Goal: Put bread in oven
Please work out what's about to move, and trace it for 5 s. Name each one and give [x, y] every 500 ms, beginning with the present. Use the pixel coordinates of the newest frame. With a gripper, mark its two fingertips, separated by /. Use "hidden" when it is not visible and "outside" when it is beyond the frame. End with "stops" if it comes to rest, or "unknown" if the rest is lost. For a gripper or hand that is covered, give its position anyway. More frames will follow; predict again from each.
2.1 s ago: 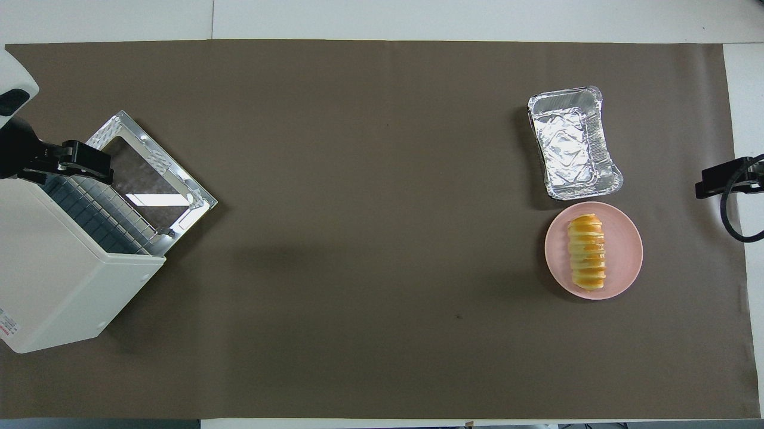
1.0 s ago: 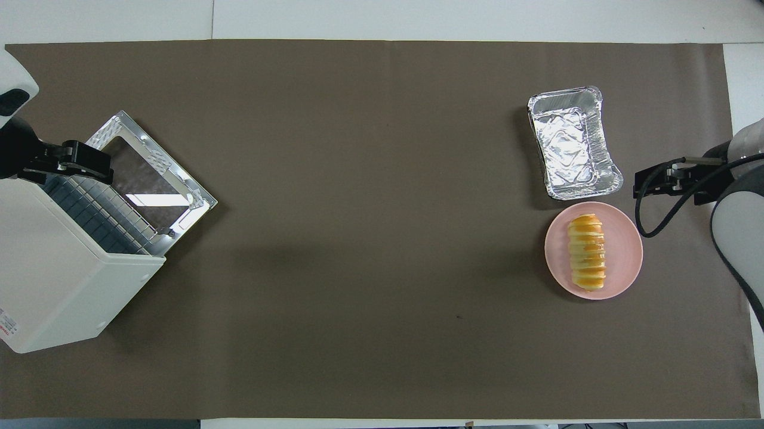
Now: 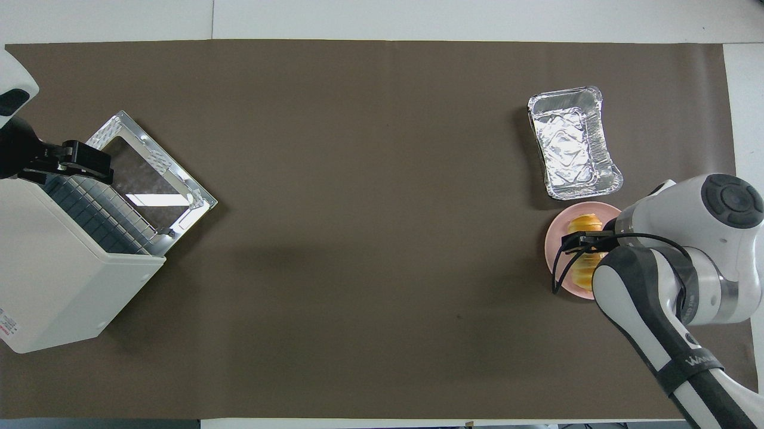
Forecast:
yellow ridged bread roll: [587, 251] [586, 251] [585, 250] [615, 213] [620, 169] [602, 144] [578, 149] [563, 155] stops
robot's right gripper: [614, 248]/[569, 247] [603, 252]/[568, 251] [590, 250]/[584, 249] [620, 216]/[616, 216] [624, 158]/[620, 158] [606, 140]/[602, 140] [588, 151]/[580, 151] [621, 141]/[580, 141] [647, 135]/[605, 137] [629, 140]/[591, 143] [606, 148]/[601, 149]

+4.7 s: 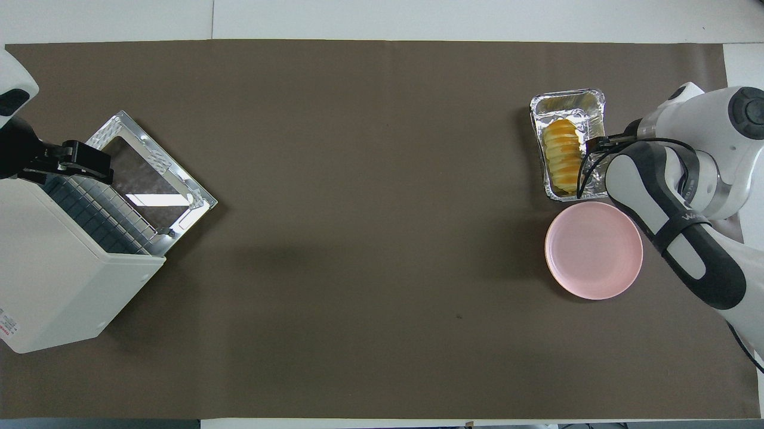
yellow ridged bread roll: [563, 155] [569, 150] [538, 130] [464, 137] [395, 154] [362, 170] [356, 177] stops
aluminium foil tray: [573, 145] [578, 138] [544, 118] [470, 125] [400, 143] [365, 160] [358, 168] stops
robot's left gripper: [103, 175]/[39, 176] [103, 175]/[39, 176] [103, 175]/[39, 176] [103, 175]/[39, 176] [103, 175]/[39, 176] [103, 175]/[39, 176] [104, 175]/[40, 176] [139, 175]/[79, 179] [307, 148]/[256, 162] [407, 145]/[364, 158] [415, 153]/[374, 166]
robot's right gripper: [618, 147]/[592, 149] [606, 144]/[606, 144] [557, 120]/[556, 120] [469, 138]/[468, 138] [411, 161]/[410, 161] [397, 169]/[396, 169] [396, 175]/[377, 175] [460, 145]/[415, 146] [606, 147]/[552, 155] [760, 188]/[697, 189] [744, 189]/[683, 191]

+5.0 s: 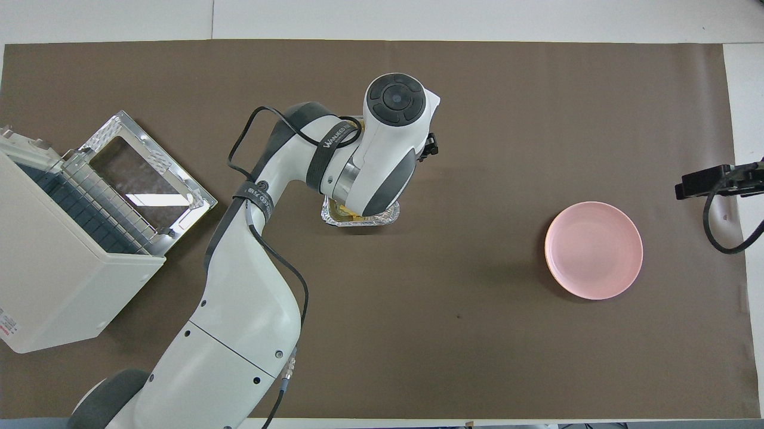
yellow ridged bread roll: [355, 179] [355, 179] [355, 179] [356, 178] [349, 177] [305, 173] [218, 161] [151, 165] [142, 168] [131, 179] [121, 186]
aluminium foil tray: [357, 170] [357, 170] [357, 170] [357, 170] [349, 170] [303, 164] [216, 153] [148, 157] [139, 163] [128, 175] [117, 181]
robot's left gripper: [416, 155]/[375, 168] [410, 165]/[371, 178] [413, 172]/[377, 183] [403, 182]/[385, 188] [386, 185]/[386, 185] [339, 169]/[338, 170] [251, 141]/[251, 142] [188, 138]/[188, 139] [183, 150]/[182, 151] [170, 164]/[169, 164] [161, 171]/[161, 172]
robot's right gripper: [742, 188]/[682, 191] [709, 189]/[649, 190] [713, 191]/[651, 194] [716, 192]/[653, 195] [718, 193]/[655, 196] stops

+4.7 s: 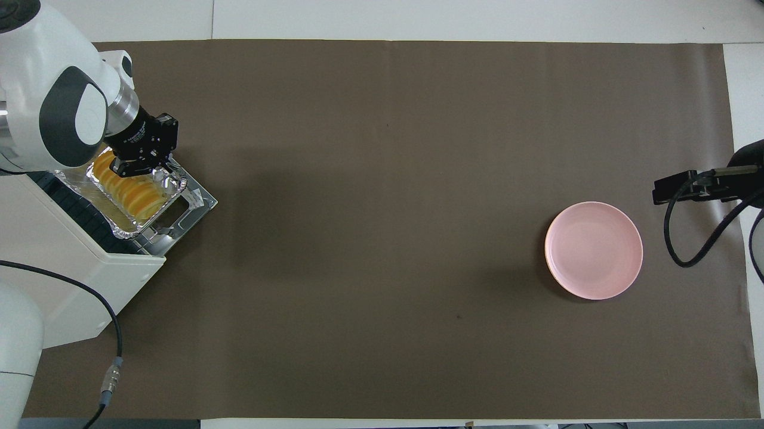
yellow ridged bread roll: [127, 185] [117, 186] [108, 188] [89, 195] [83, 201] [82, 204] [81, 210] stops
aluminium foil tray: [123, 180] [113, 182] [103, 183] [85, 190] [80, 195] [79, 198] stops
robot's left gripper: [167, 166]/[166, 167] [157, 171]/[157, 172] [140, 169]/[140, 170] [127, 177]/[126, 177] [124, 184]/[124, 185] [120, 189]/[119, 190] [118, 198]/[117, 199] [118, 198]/[118, 199] [118, 199]/[117, 200] [127, 189]/[106, 207] [132, 173]/[94, 206]

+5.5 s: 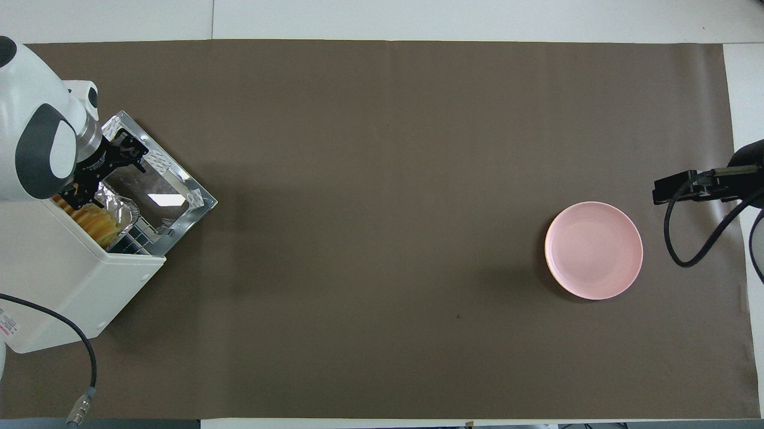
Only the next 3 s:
robot's left gripper: [136, 166]/[97, 198] [148, 162]/[102, 192] [113, 179]/[54, 206] [88, 216]/[21, 236] [95, 215]/[28, 225] [107, 210]/[43, 214] [105, 194]/[40, 198]

